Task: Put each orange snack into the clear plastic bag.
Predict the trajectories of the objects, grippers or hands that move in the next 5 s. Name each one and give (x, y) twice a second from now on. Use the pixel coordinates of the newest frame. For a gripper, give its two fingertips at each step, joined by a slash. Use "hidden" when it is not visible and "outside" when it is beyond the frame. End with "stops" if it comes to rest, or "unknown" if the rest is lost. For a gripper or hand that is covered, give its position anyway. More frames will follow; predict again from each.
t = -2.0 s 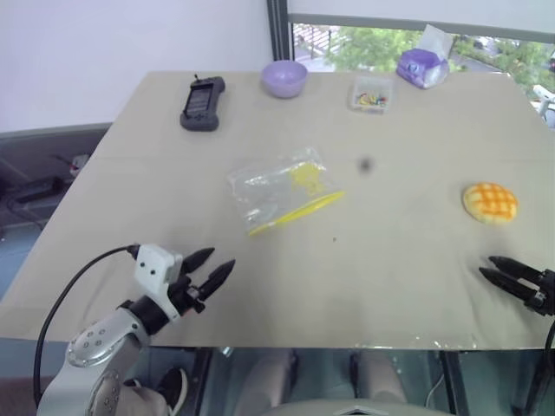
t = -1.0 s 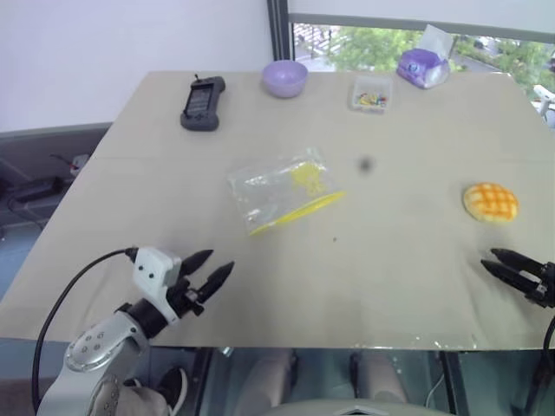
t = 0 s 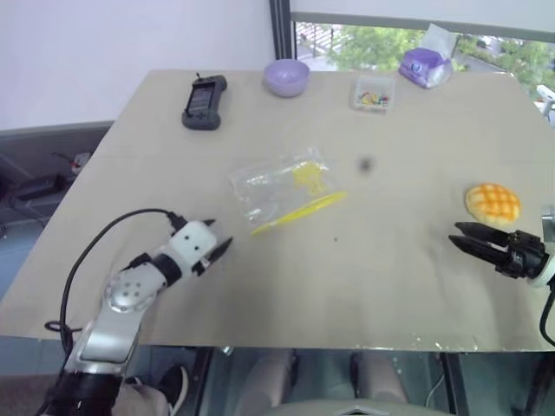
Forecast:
clear plastic bag with yellow zipper: (284, 191) (284, 191) (287, 190) (293, 189) (304, 186) (315, 178) (312, 172) (315, 172) (312, 173) (311, 176) (312, 179)
left gripper: (216, 220)/(232, 237) (222, 199)/(232, 220) (240, 183)/(243, 204) (254, 184)/(253, 199) (267, 184)/(266, 188) (284, 161)/(285, 164) (291, 144)/(290, 148) (293, 144)/(292, 148) (293, 146)/(292, 149) (285, 153)/(288, 166) (270, 164)/(284, 202)
right gripper: (454, 224)/(448, 237) (452, 222)/(447, 237) (452, 220)/(447, 237) (453, 221)/(447, 237) (448, 217)/(441, 232) (418, 210)/(411, 226) (383, 206)/(371, 228) (372, 202)/(354, 234) (362, 205)/(353, 217) (361, 196)/(357, 201) (370, 172)/(366, 177)

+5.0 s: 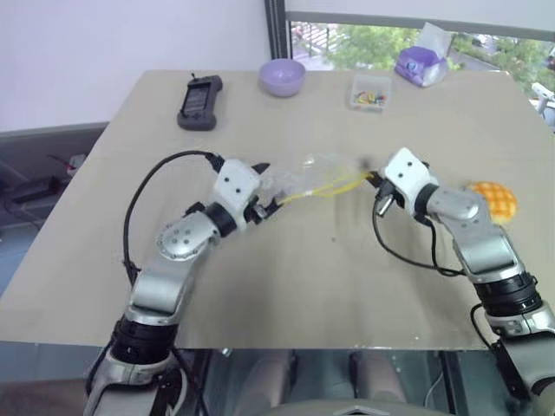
left gripper: (270, 164)/(284, 202) (301, 169)/(319, 198) (304, 181)/(321, 211) (304, 189)/(319, 219) (297, 194)/(310, 217) (300, 202)/(303, 206) (297, 197)/(300, 200) (298, 195)/(300, 198) (299, 193)/(302, 197) (302, 193)/(304, 198) (306, 194)/(309, 199)
right gripper: (370, 172)/(366, 177) (364, 171)/(362, 175) (361, 165)/(358, 168) (363, 161)/(360, 164) (361, 162)/(358, 165) (360, 164)/(356, 169) (367, 167)/(358, 184) (371, 168)/(361, 185) (345, 176)/(343, 180) (338, 183)/(335, 187) (347, 174)/(339, 190)

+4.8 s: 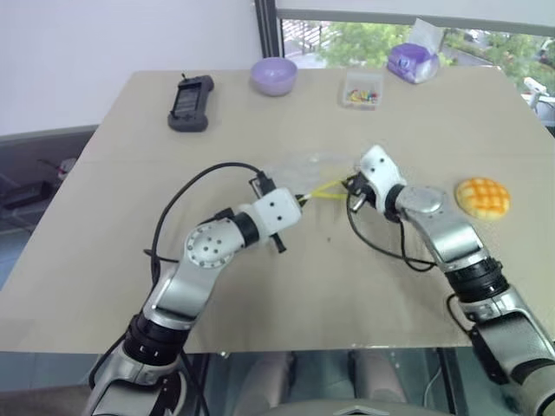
clear plastic bag with yellow zipper: (310, 176) (312, 176) (324, 174) (332, 172) (338, 173) (348, 177) (352, 175) (349, 175) (343, 177) (331, 177) (323, 173)
round orange bun: (483, 198) (483, 198) (483, 198) (483, 199) (481, 200) (480, 201) (471, 199) (418, 192) (385, 190) (366, 185) (350, 178)
left gripper: (304, 195)/(307, 199) (309, 193)/(311, 198) (310, 190)/(312, 194) (311, 188)/(313, 192) (312, 187)/(314, 191) (314, 187)/(317, 190) (315, 187)/(318, 191) (316, 188)/(319, 192) (319, 190)/(322, 195) (328, 195)/(330, 199) (334, 194)/(336, 198)
right gripper: (344, 179)/(342, 183) (350, 166)/(334, 202) (427, 179)/(417, 195) (471, 189)/(465, 192) (468, 191)/(459, 201) (469, 199)/(462, 209) (467, 199)/(464, 205) (424, 185)/(420, 200) (392, 182)/(389, 199) (374, 178)/(370, 192) (359, 173)/(355, 186)

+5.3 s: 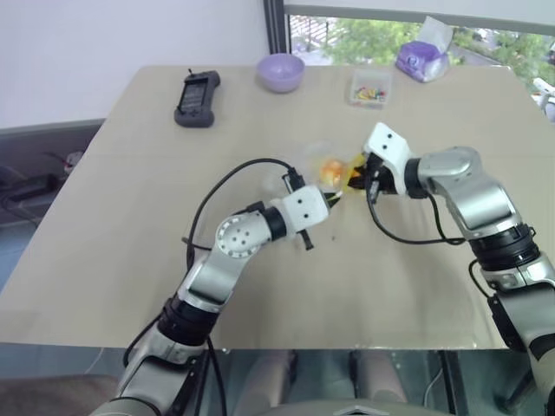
clear plastic bag with yellow zipper: (317, 171) (318, 163) (321, 161) (320, 160) (328, 164) (330, 172) (332, 181) (335, 190) (339, 186) (345, 183) (345, 176)
round orange bun: (341, 173) (339, 163) (338, 155) (332, 157) (342, 156) (340, 168) (338, 180) (338, 190) (342, 187) (348, 182) (347, 175)
left gripper: (337, 193)/(340, 198) (339, 192)/(342, 196) (342, 191)/(344, 195) (343, 190)/(346, 194) (343, 191)/(346, 195) (345, 190)/(347, 195) (347, 190)/(349, 194) (350, 188)/(353, 192) (352, 186)/(355, 190) (348, 180)/(352, 184) (346, 174)/(351, 178)
right gripper: (349, 170)/(346, 183) (350, 160)/(348, 174) (348, 153)/(347, 168) (340, 153)/(341, 173) (347, 150)/(349, 178) (348, 156)/(348, 191) (349, 163)/(347, 204) (349, 175)/(350, 217) (358, 168)/(359, 207) (377, 172)/(370, 206) (361, 169)/(352, 200)

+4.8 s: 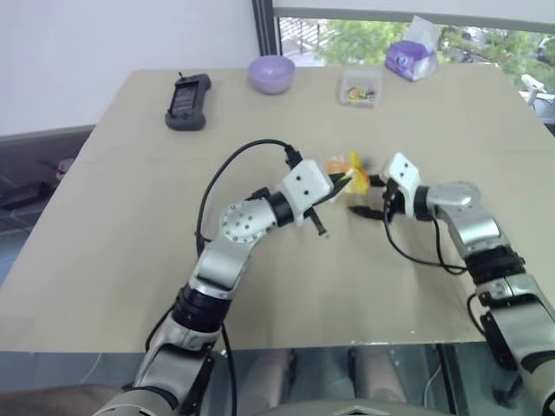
clear plastic bag with yellow zipper: (345, 177) (345, 174) (349, 176) (366, 148) (372, 168) (373, 180) (374, 182) (373, 179) (368, 156) (362, 192) (362, 202)
round orange bun: (347, 175) (346, 174) (349, 178) (368, 144) (373, 170) (369, 185) (368, 186) (368, 185) (367, 160) (368, 194) (368, 200)
left gripper: (346, 173)/(351, 178) (346, 174)/(352, 178) (347, 176)/(352, 181) (345, 156)/(351, 160) (336, 158)/(340, 162) (335, 171)/(339, 176) (336, 176)/(340, 180) (332, 174)/(336, 178) (322, 149)/(324, 153) (327, 206)/(330, 210) (329, 212)/(333, 216)
right gripper: (361, 179)/(349, 208) (361, 155)/(357, 188) (365, 162)/(364, 176) (389, 127)/(389, 135) (411, 157)/(407, 175) (426, 168)/(419, 196) (415, 172)/(411, 192) (417, 164)/(415, 173) (417, 140)/(415, 146) (408, 199)/(406, 208) (380, 182)/(374, 210)

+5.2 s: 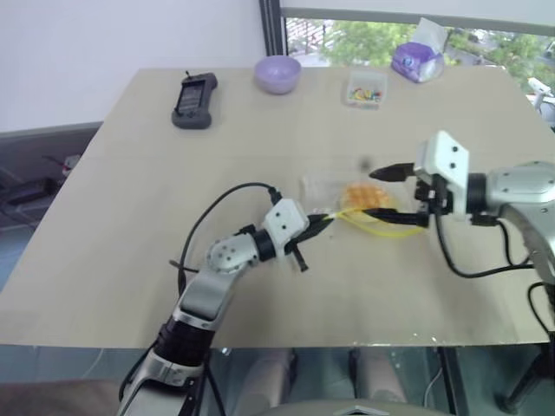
round orange bun: (368, 202) (366, 206) (364, 209) (364, 210) stops
right gripper: (369, 175)/(362, 211) (341, 205)/(337, 234) (336, 218)/(336, 228) (337, 218)/(337, 228) (336, 217)/(336, 229) (335, 217)/(334, 231) (334, 220)/(334, 228) (337, 220)/(336, 227) (345, 209)/(343, 224) (347, 200)/(343, 224) (336, 208)/(333, 233)

